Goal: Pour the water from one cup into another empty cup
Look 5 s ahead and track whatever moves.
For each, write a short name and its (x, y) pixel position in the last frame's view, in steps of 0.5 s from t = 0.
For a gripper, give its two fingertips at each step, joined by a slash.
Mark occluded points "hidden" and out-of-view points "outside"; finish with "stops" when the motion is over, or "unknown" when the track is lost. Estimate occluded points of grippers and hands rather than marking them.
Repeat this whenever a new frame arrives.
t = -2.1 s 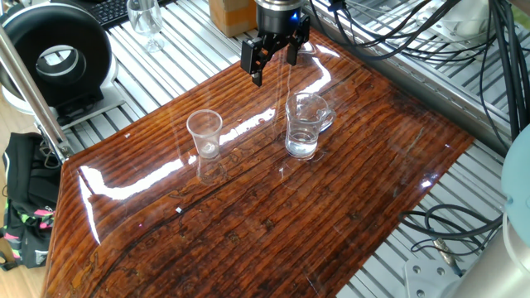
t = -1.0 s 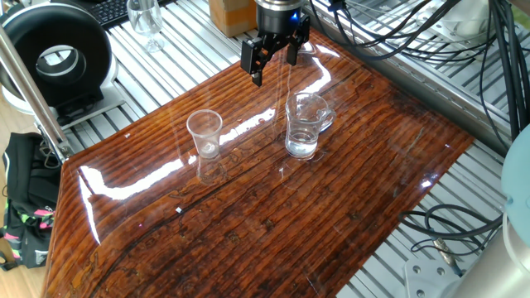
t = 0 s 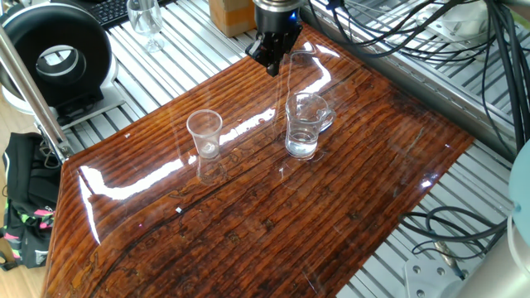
gripper: (271, 76)/(272, 75) (271, 74)/(272, 73) (268, 74)/(269, 73) (265, 73)/(266, 73) (266, 83)/(267, 82) (273, 87)/(273, 87) (292, 79)/(292, 78) (298, 75)/(302, 71) (302, 85)/(310, 79) (304, 98)/(314, 92) (307, 104)/(317, 97)

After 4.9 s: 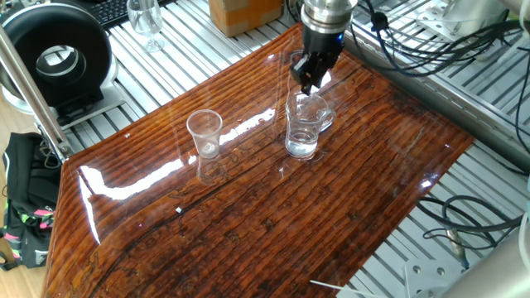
gripper: (303, 96)/(314, 89) (307, 104)/(317, 97) (308, 102)/(318, 94) (307, 97)/(317, 89) (310, 98)/(320, 90) (311, 103)/(321, 96) (312, 105)/(321, 98) (313, 107)/(322, 101) stops

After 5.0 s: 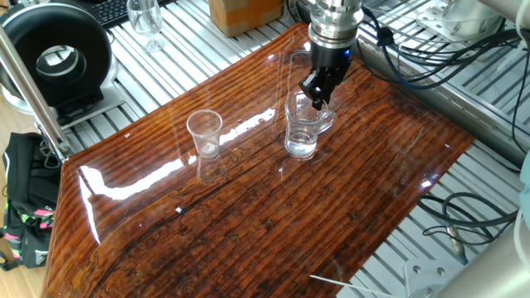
clear glass mug with handle: (305, 124) (305, 124) (305, 124) (305, 124) (304, 124) (304, 125) (306, 123) (306, 123) (301, 114) (289, 101) (275, 84)
gripper: (314, 111)/(322, 105) (313, 111)/(321, 107) (313, 111)/(321, 107) (314, 111)/(321, 106) (314, 111)/(319, 108) (317, 109)/(317, 108) (316, 106)/(317, 106) (312, 99)/(312, 99) (302, 90)/(303, 90) (292, 80)/(292, 80) (284, 69)/(285, 68)

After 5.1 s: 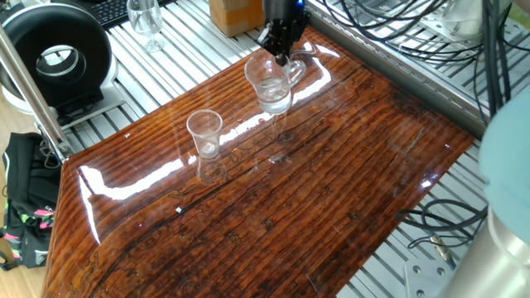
clear glass mug with handle: (272, 80) (272, 77) (272, 74) (272, 74) (271, 72) (268, 59) (252, 59) (242, 60) (236, 59) (233, 57) (226, 60)
gripper: (280, 65)/(280, 64) (278, 60)/(278, 59) (282, 58)/(283, 57) (290, 51)/(290, 50) (287, 48)/(288, 48) (272, 41)/(273, 40) (255, 41)/(255, 41) (244, 43)/(244, 43) (239, 44)/(239, 44) (237, 40)/(238, 40) (225, 45)/(226, 45)

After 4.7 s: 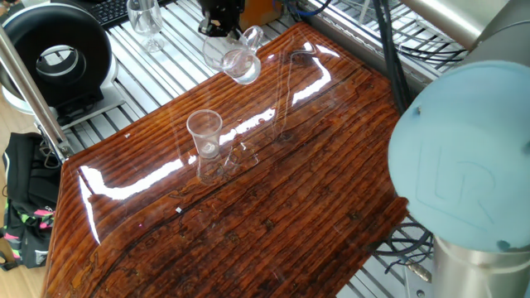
clear glass mug with handle: (233, 56) (222, 62) (218, 64) (218, 67) (219, 72) (218, 76) stops
gripper: (234, 41)/(235, 40) (223, 47)/(223, 46) (220, 49)/(221, 48) (219, 53)/(220, 52) (222, 57)/(223, 57) (223, 58)/(223, 58) (223, 61)/(223, 60) (223, 60)/(223, 59) (221, 56)/(221, 55) stops

